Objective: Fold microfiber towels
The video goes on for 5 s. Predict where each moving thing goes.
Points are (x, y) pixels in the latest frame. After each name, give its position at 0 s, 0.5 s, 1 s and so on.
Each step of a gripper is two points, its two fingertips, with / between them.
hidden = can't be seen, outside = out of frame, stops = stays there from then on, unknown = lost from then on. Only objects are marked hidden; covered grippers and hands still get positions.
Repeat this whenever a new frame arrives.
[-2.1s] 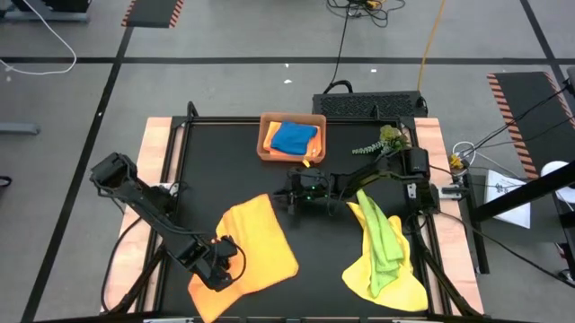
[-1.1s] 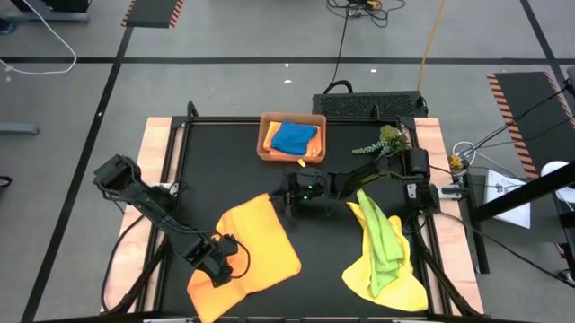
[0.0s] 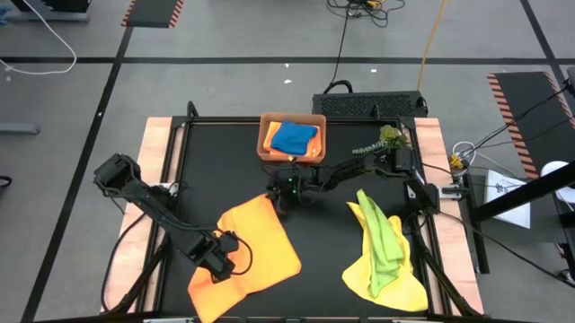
orange microfiber towel: (243, 255) (246, 254) (267, 246) (279, 224) (283, 214) (284, 215) (284, 222) (284, 227) stops
left gripper: (216, 236)/(213, 239) (217, 232)/(214, 235) (224, 226)/(221, 228) (229, 193)/(227, 196) (237, 183)/(235, 186) (238, 194)/(236, 196) (233, 214)/(232, 216) (229, 231)/(228, 233) (229, 234)/(228, 238) (230, 238)/(228, 242) (241, 236)/(239, 241)
right gripper: (266, 195)/(267, 197) (269, 195)/(270, 197) (302, 188)/(303, 191) (326, 176)/(327, 179) (332, 172)/(333, 175) (335, 184)/(336, 186) (338, 204)/(339, 207) (341, 222)/(342, 225) (341, 229)/(342, 234) (341, 236)/(342, 242) (340, 234)/(341, 241)

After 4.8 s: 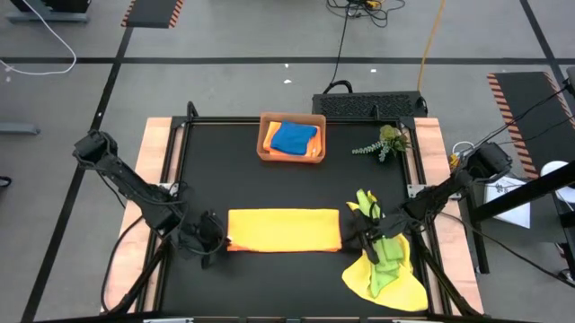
orange microfiber towel: (284, 230) (284, 231) (284, 231) (283, 230) (282, 229) (280, 227) (278, 224) (275, 222) stops
left gripper: (230, 240)/(228, 245) (257, 230)/(255, 236) (283, 220)/(282, 226) (299, 209)/(299, 219) (315, 199)/(315, 212) (324, 193)/(324, 206) (322, 194)/(321, 202) (319, 196)/(317, 197) (315, 194)/(314, 196) (312, 194)/(311, 196) (310, 195)/(309, 197)
right gripper: (341, 240)/(342, 248) (338, 223)/(339, 231) (334, 206)/(335, 214) (331, 205)/(332, 211) (328, 204)/(329, 208) (326, 202)/(326, 207) (325, 202)/(325, 209) (323, 201)/(323, 211) (327, 195)/(328, 202) (330, 193)/(330, 203) (323, 196)/(324, 206)

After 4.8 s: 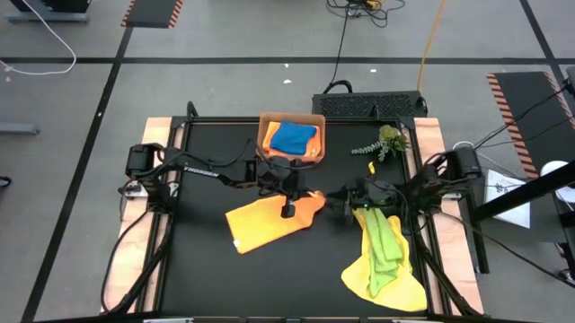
orange microfiber towel: (272, 220) (271, 221) (269, 221) (269, 221) (273, 226) (283, 241) (292, 255) (296, 252) (293, 222) (290, 197) (290, 208)
left gripper: (312, 194)/(311, 196) (307, 196)/(306, 199) (303, 199)/(302, 201) (300, 199)/(299, 201) (296, 205)/(295, 209) (289, 223)/(286, 227) (281, 241)/(277, 246) (279, 235)/(274, 241) (284, 194)/(281, 198) (289, 161)/(287, 164) (287, 179)/(286, 182)
right gripper: (325, 195)/(327, 204) (320, 199)/(319, 209) (315, 204)/(311, 213) (313, 206)/(311, 212) (316, 213)/(315, 216) (324, 228)/(324, 231) (332, 243)/(333, 246) (335, 238)/(336, 241) (332, 203)/(332, 206) (328, 175)/(328, 178) (322, 197)/(321, 200)

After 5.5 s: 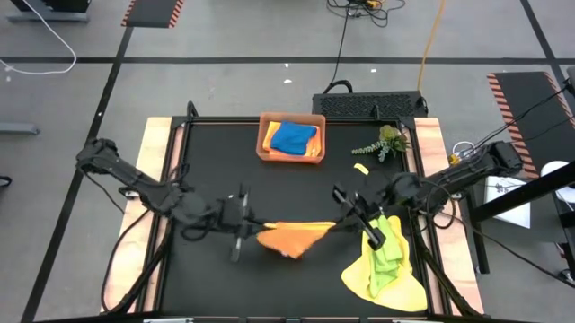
orange microfiber towel: (292, 237) (298, 251) (291, 242) (278, 220) (280, 216) (281, 214) (277, 219) (276, 224) (274, 226) (274, 230) (273, 231)
left gripper: (274, 223)/(272, 228) (275, 237)/(275, 241) (280, 214)/(278, 217) (285, 187)/(283, 189) (282, 179)/(281, 182) (278, 178)/(277, 180) (270, 201)/(269, 204) (261, 219)/(260, 222) (258, 227)/(256, 231) (257, 229)/(255, 235) (262, 230)/(259, 240)
right gripper: (333, 224)/(329, 230) (337, 236)/(332, 241) (328, 226)/(325, 230) (316, 186)/(314, 188) (317, 187)/(316, 189) (315, 193)/(314, 195) (299, 218)/(298, 221) (292, 236)/(290, 239) (290, 243)/(288, 247) (291, 244)/(288, 250) (287, 218)/(287, 227)

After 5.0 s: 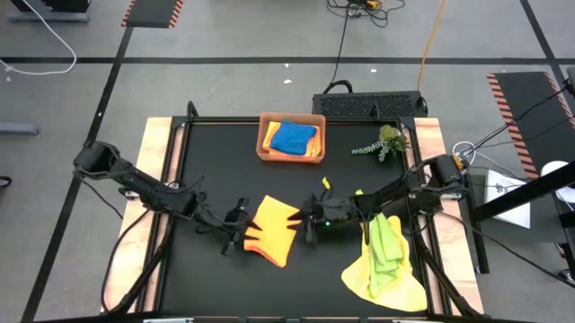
orange microfiber towel: (273, 231) (273, 231) (273, 231) (273, 231) (273, 231) (275, 227) (279, 226) (283, 228) stops
left gripper: (262, 230)/(259, 240) (267, 203)/(265, 214) (275, 190)/(273, 203) (284, 198)/(285, 210) (284, 202)/(285, 215) (284, 202)/(286, 210) (289, 202)/(291, 208) (296, 205)/(297, 210) (301, 207)/(302, 212) (302, 206)/(301, 213) (296, 200)/(291, 211)
right gripper: (287, 218)/(287, 227) (294, 209)/(292, 218) (297, 207)/(294, 216) (299, 208)/(296, 217) (299, 207)/(296, 215) (299, 203)/(296, 212) (299, 203)/(297, 212) (300, 205)/(298, 214) (302, 206)/(300, 215) stops

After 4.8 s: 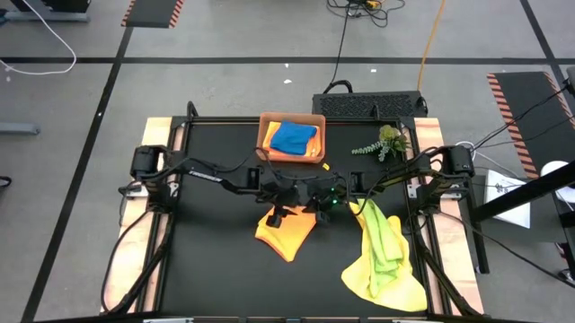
orange microfiber towel: (286, 229) (287, 228) (288, 226) (289, 224) (291, 224) (290, 218) (281, 188) (277, 166) (284, 157) (290, 149) (294, 143)
left gripper: (301, 205)/(297, 214) (287, 194)/(282, 205) (279, 208)/(277, 219) (274, 219)/(275, 230) (272, 224)/(274, 233) (270, 223)/(272, 229) (260, 184)/(260, 188) (257, 156)/(256, 159) (265, 144)/(264, 148) (274, 133)/(272, 136) (280, 129)/(277, 132)
right gripper: (304, 207)/(302, 213) (303, 212)/(300, 217) (302, 209)/(300, 213) (301, 207)/(298, 209) (301, 204)/(299, 207) (302, 200)/(300, 202) (300, 185)/(298, 188) (301, 172)/(299, 175) (307, 162)/(305, 166) (313, 153)/(311, 156) (316, 147)/(315, 151)

